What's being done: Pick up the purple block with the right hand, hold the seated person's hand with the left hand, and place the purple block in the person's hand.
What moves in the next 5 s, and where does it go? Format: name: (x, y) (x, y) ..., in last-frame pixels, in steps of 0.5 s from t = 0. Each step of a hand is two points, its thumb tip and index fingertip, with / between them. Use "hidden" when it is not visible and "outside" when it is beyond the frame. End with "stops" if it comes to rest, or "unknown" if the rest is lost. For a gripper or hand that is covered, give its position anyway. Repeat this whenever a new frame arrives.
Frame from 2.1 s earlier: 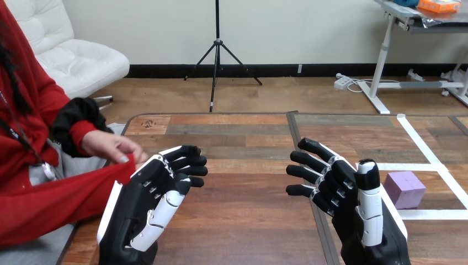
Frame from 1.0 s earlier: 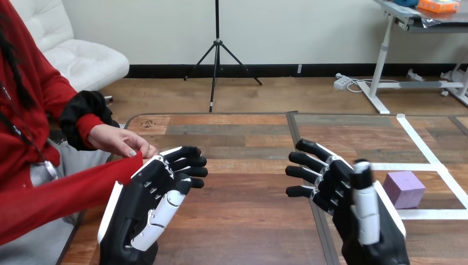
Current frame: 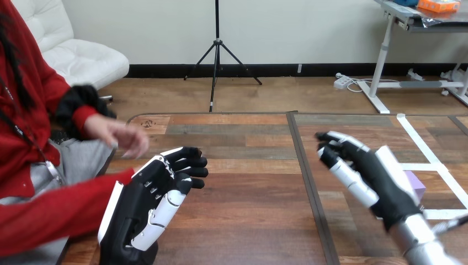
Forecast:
purple block: (403, 190) hidden (403, 190) (403, 190) (402, 190) (402, 189) (407, 188) (414, 194) (417, 197) stops
right robot hand: (321, 150)/(316, 135) (332, 133)/(338, 114) (344, 122)/(359, 98) (354, 126)/(374, 100) (360, 145)/(382, 118) (362, 162)/(381, 140) (363, 169)/(384, 145) (366, 184)/(390, 160) (369, 188)/(394, 165) (371, 190)/(395, 165) (372, 193)/(396, 165)
human hand on the left: (117, 144)/(143, 146) (153, 103)/(173, 98) (176, 92)/(186, 88) (167, 112)/(173, 111) (164, 112)/(159, 116) (166, 112)/(160, 116) (171, 112)/(161, 116) stops
human hand on the right: outside outside (202, 185)/(205, 192) (206, 184)/(208, 194) stops

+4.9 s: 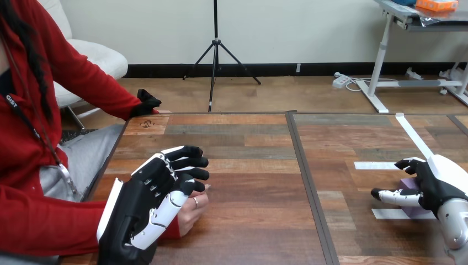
right robot hand: (371, 192)/(396, 165) (374, 197)/(396, 164) (376, 201)/(394, 164) (376, 204)/(392, 166) (377, 206)/(390, 166) (378, 206)/(389, 163) (378, 203)/(389, 157) (384, 199)/(394, 152) (395, 196)/(403, 147) (402, 198)/(408, 149) (402, 205)/(408, 154)

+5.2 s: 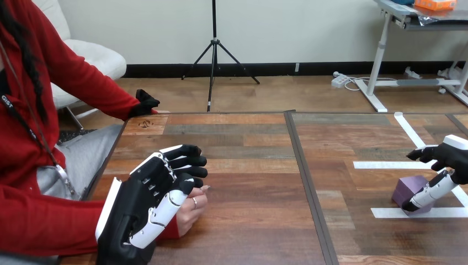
purple block: (414, 195) (414, 195) (414, 195) (414, 197) (413, 198) (410, 196) (406, 193) (397, 191) (389, 192) stops
left robot hand: (188, 178)/(201, 150) (188, 177)/(201, 150) (187, 177)/(201, 150) (185, 176)/(198, 150) (183, 176)/(196, 150) stops
right robot hand: (402, 207)/(407, 156) (404, 212)/(408, 160) (407, 220)/(411, 169) (409, 225)/(412, 174) (409, 227)/(412, 177) (404, 221)/(407, 177) (401, 216)/(407, 176) (397, 213)/(406, 175) (391, 212)/(400, 175) stops

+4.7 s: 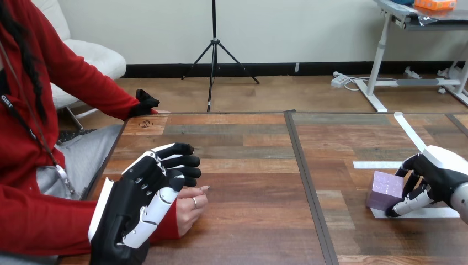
left robot hand: (179, 174)/(193, 149) (181, 175)/(194, 150) (183, 176)/(194, 152) (186, 177)/(195, 153) (186, 178)/(195, 153) (189, 179)/(195, 153) (191, 179)/(195, 152) stops
right robot hand: (387, 212)/(396, 176) (387, 212)/(397, 176) (388, 214)/(400, 177) (388, 215)/(399, 176) (386, 213)/(397, 176) (381, 209)/(395, 176) (380, 206)/(393, 175) (376, 199)/(389, 168) (375, 194)/(386, 164) (374, 192)/(382, 161) (371, 192)/(379, 166)

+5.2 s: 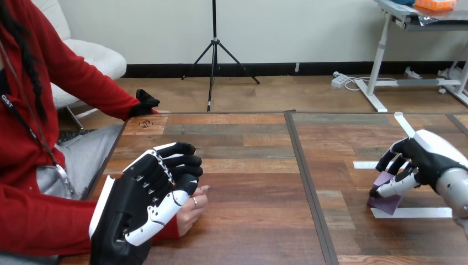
purple block: (385, 193) (386, 193) (387, 193) (386, 193) (386, 193) (385, 191) (385, 191) (385, 191) (384, 190) (380, 187) (379, 184)
left robot hand: (194, 179)/(195, 149) (193, 179)/(194, 149) (193, 179)/(192, 149) (192, 179)/(192, 148) (192, 179)/(191, 148) (192, 179)/(191, 148) (198, 184)/(194, 150) (205, 195)/(196, 158) (195, 220)/(182, 172) (173, 228)/(153, 160) (170, 224)/(148, 146)
right robot hand: (370, 193)/(377, 169) (372, 203)/(381, 172) (374, 211)/(385, 174) (374, 211)/(384, 174) (374, 211)/(383, 174) (373, 207)/(382, 172) (373, 206)/(382, 172) (373, 207)/(382, 172) (372, 206)/(382, 171) (369, 202)/(378, 169) (368, 199)/(375, 166)

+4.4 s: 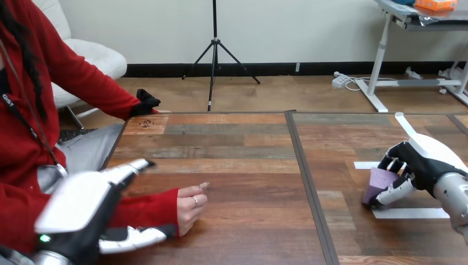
purple block: (380, 187) (379, 185) (377, 182) (377, 182) (377, 182) (378, 182) (379, 181) (379, 179) (379, 178) (377, 173) (377, 173)
left robot hand: (174, 229)/(154, 163) (170, 225)/(149, 149) (167, 220)/(143, 134) (165, 221)/(144, 136) (172, 228)/(157, 153) (175, 230)/(167, 159) (178, 231)/(176, 165) (176, 241)/(181, 174) (172, 235)/(184, 175) (171, 234)/(185, 173) (162, 229)/(181, 180)
right robot hand: (369, 203)/(378, 169) (368, 199)/(376, 166) (366, 196)/(374, 163) (366, 196)/(374, 163) (366, 196)/(374, 163) (367, 195)/(374, 163) (367, 195)/(375, 162) (366, 193)/(375, 160) (366, 191)/(376, 160) (363, 187)/(373, 154) (363, 187)/(373, 154)
human hand on the right: (208, 184)/(207, 197) (211, 186)/(209, 198) (214, 187)/(211, 199) (224, 196)/(216, 206) (230, 201)/(219, 210) (231, 203)/(220, 212) (233, 206)/(222, 213) (233, 207)/(222, 214) (235, 208)/(224, 215) (236, 209)/(225, 217) (238, 211)/(228, 217)

